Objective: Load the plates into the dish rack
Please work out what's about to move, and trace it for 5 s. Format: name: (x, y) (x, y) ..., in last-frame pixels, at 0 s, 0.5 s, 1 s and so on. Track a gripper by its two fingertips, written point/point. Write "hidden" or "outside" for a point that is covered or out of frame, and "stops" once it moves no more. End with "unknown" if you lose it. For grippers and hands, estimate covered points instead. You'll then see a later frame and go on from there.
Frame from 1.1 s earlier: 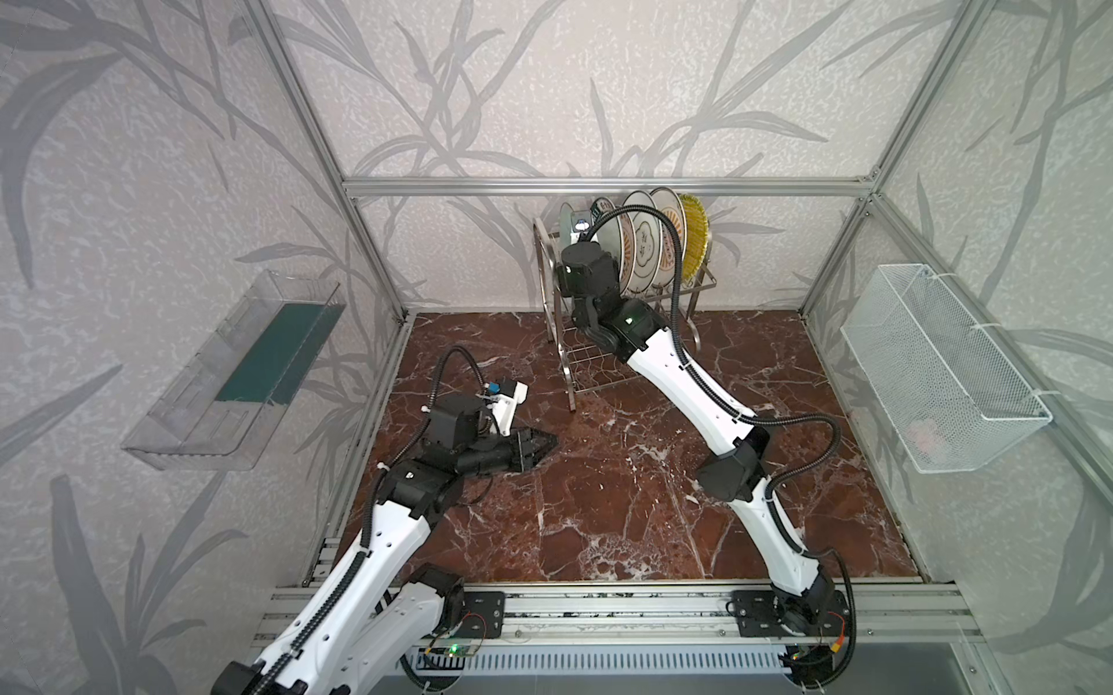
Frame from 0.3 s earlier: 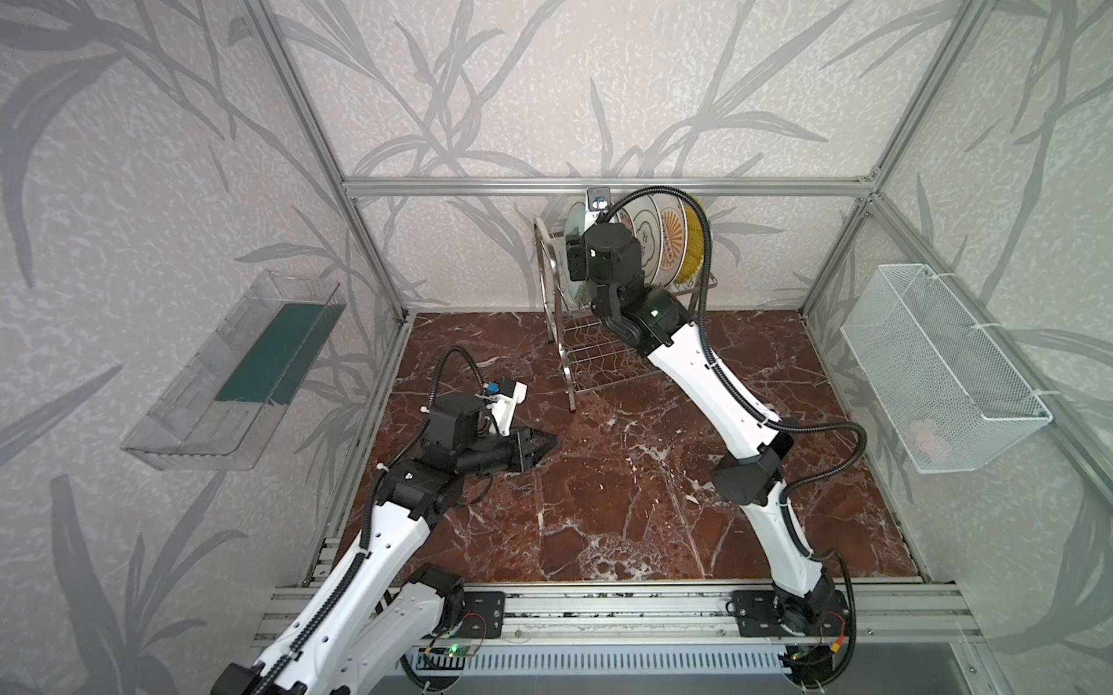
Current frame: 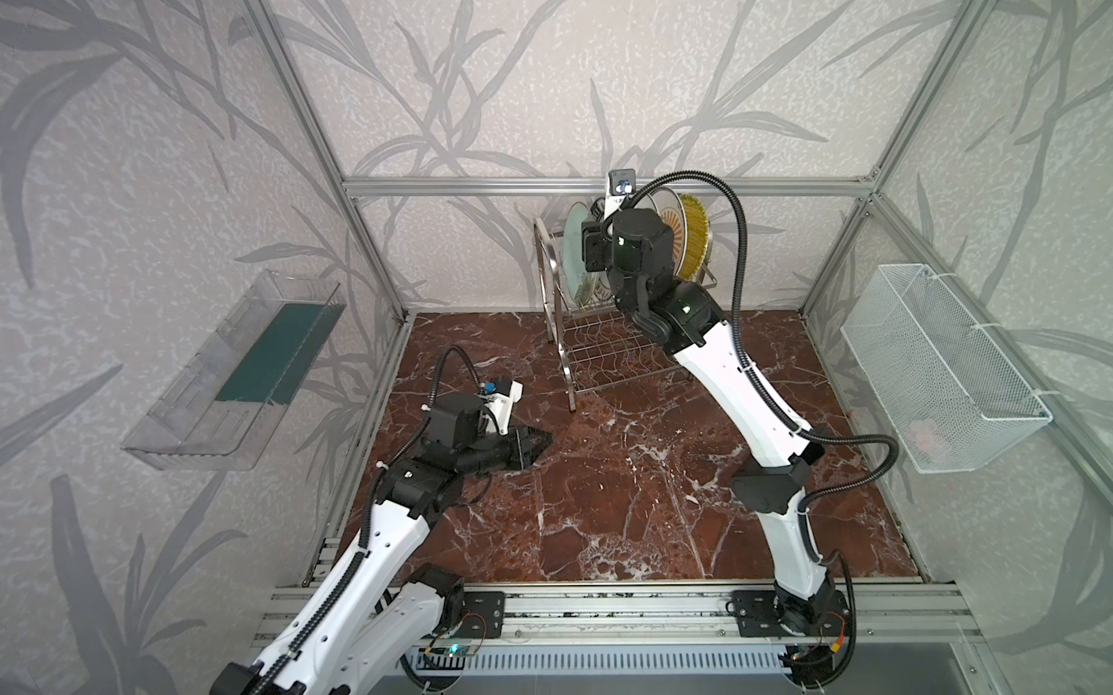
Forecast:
robot's left gripper: (548, 438)/(552, 437) (538, 414)/(545, 413) (529, 393)/(542, 390) (506, 386)/(543, 374) (494, 377)/(532, 364) (451, 386)/(495, 377) (421, 414)/(464, 402) (437, 419)/(478, 411) (435, 403)/(476, 396) stops
robot's right gripper: (589, 216)/(625, 213) (667, 264)/(710, 259) (747, 319)/(791, 323) (751, 366)/(805, 372) (765, 383)/(820, 390) (760, 399)/(811, 406) (755, 399)/(806, 404) (748, 403)/(798, 405) (737, 406)/(783, 407) (722, 413)/(764, 412) (715, 402)/(755, 398)

